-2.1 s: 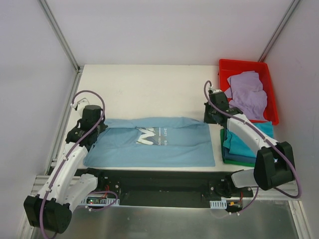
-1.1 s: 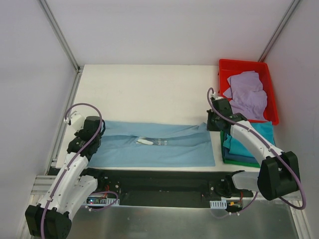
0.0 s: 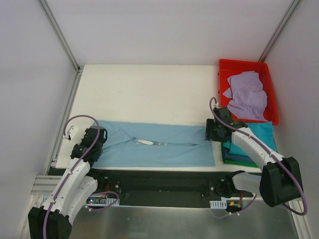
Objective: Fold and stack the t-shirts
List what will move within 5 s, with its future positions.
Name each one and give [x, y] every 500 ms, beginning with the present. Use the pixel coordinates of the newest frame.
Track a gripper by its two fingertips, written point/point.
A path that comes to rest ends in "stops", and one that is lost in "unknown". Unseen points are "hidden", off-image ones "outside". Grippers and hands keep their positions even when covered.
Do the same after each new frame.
light blue t-shirt: [151, 145] [151, 145] [151, 145] [153, 146] [154, 146] [156, 143] [156, 114] [156, 114] stops
robot's left gripper: [90, 148]/[97, 139] [103, 139]/[115, 126] [105, 143]/[118, 132] [93, 149]/[104, 135] [107, 140]/[118, 128] [118, 133]/[131, 123] [148, 82]/[158, 73] [160, 77]/[171, 70] [141, 115]/[155, 110] [135, 154]/[150, 149] [140, 163]/[149, 159]
robot's right gripper: [206, 138]/[216, 139] [192, 132]/[207, 134] [185, 138]/[199, 141] [191, 138]/[205, 141] [192, 137]/[206, 141] [192, 140]/[206, 143] [175, 168]/[187, 165] [176, 156]/[189, 152] [182, 150]/[197, 150] [179, 154]/[192, 156] [180, 156]/[189, 158]

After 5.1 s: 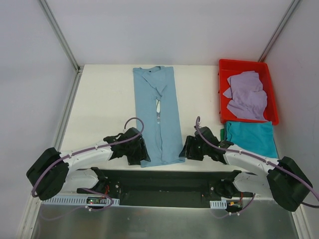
light blue t-shirt: [158, 116] [158, 119] [159, 124] [160, 120] [160, 111] [160, 108] stops
robot's left gripper: [140, 163]/[148, 160] [141, 165]/[142, 165] [140, 172]/[140, 172] [142, 154]/[143, 154] [141, 125]/[141, 125] [141, 109]/[142, 108] [141, 110]/[143, 110] [128, 114]/[143, 109] [113, 129]/[129, 122] [114, 128]/[130, 122] [122, 132]/[137, 126]
robot's right gripper: [180, 156]/[187, 157] [181, 161]/[181, 161] [182, 172]/[182, 172] [178, 152]/[178, 152] [180, 124]/[180, 124] [180, 110]/[180, 110] [177, 108]/[181, 109] [170, 109]/[183, 110] [153, 122]/[167, 120] [153, 93]/[166, 92] [160, 107]/[174, 105]

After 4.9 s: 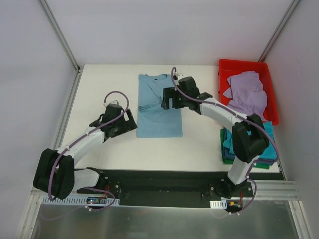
light blue t-shirt: [160, 107] [160, 107] [160, 107] [160, 107] [160, 107] [159, 107] [159, 108] [159, 110] [160, 119] [160, 135] [159, 134]
robot's left gripper: [121, 132]/[136, 126] [122, 131]/[137, 125] [122, 132]/[137, 126] [129, 136]/[140, 131] [138, 135]/[141, 134] [139, 136]/[139, 136] [139, 137]/[139, 136] [138, 137]/[138, 137] [133, 136]/[133, 136] [129, 140]/[129, 140] [131, 128]/[131, 128]
robot's right gripper: [162, 106]/[176, 104] [136, 112]/[148, 112] [140, 101]/[152, 100] [178, 116]/[194, 115] [185, 126]/[200, 128] [177, 133]/[189, 137] [174, 135]/[178, 137] [176, 138]/[176, 138] [173, 148]/[173, 148] [176, 161]/[176, 161] [178, 147]/[178, 147]

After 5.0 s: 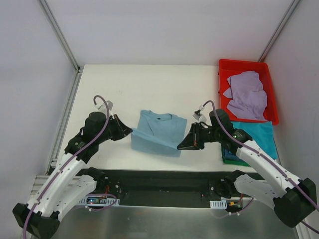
light blue t-shirt: [159, 134] [159, 132] [159, 131] [160, 131] [160, 131] [161, 131] [160, 140] [159, 144] stops
robot's left gripper: [130, 129]/[131, 129] [134, 112]/[135, 112] [141, 108]/[142, 108] [135, 107]/[150, 104] [144, 105]/[158, 101] [152, 107]/[164, 102] [141, 123]/[154, 117] [131, 121]/[145, 116] [119, 137]/[133, 131] [119, 144]/[133, 137] [118, 144]/[132, 137]
robot's right gripper: [178, 148]/[178, 148] [179, 129]/[179, 129] [182, 125]/[182, 125] [182, 116]/[190, 122] [173, 120]/[185, 125] [174, 114]/[185, 119] [174, 120]/[185, 124] [182, 119]/[196, 120] [191, 131]/[205, 130] [174, 134]/[188, 131] [169, 141]/[182, 136]

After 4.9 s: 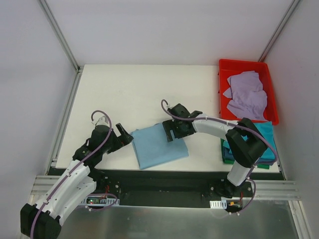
light blue t-shirt: [159, 144] [157, 146] [177, 146] [205, 138] [224, 130] [234, 126] [240, 126] [241, 128] [243, 129] [244, 134] [246, 138]
robot's right gripper: [169, 141]/[183, 136] [168, 143]/[173, 141] [188, 142]/[188, 142] [215, 131]/[215, 131] [233, 124]/[233, 124] [243, 117]/[243, 116] [253, 120]/[254, 120] [251, 120]/[251, 120] [252, 120]/[252, 120] [259, 124]/[259, 124] [260, 131]/[261, 131]

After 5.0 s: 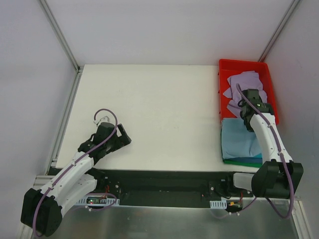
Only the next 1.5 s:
robot's left gripper: [115, 146]/[130, 139] [115, 147]/[130, 140] [115, 140]/[130, 133] [115, 134]/[129, 129]
robot's right gripper: [261, 131]/[261, 131] [257, 129]/[278, 130] [218, 120]/[234, 123] [195, 138]/[207, 136]

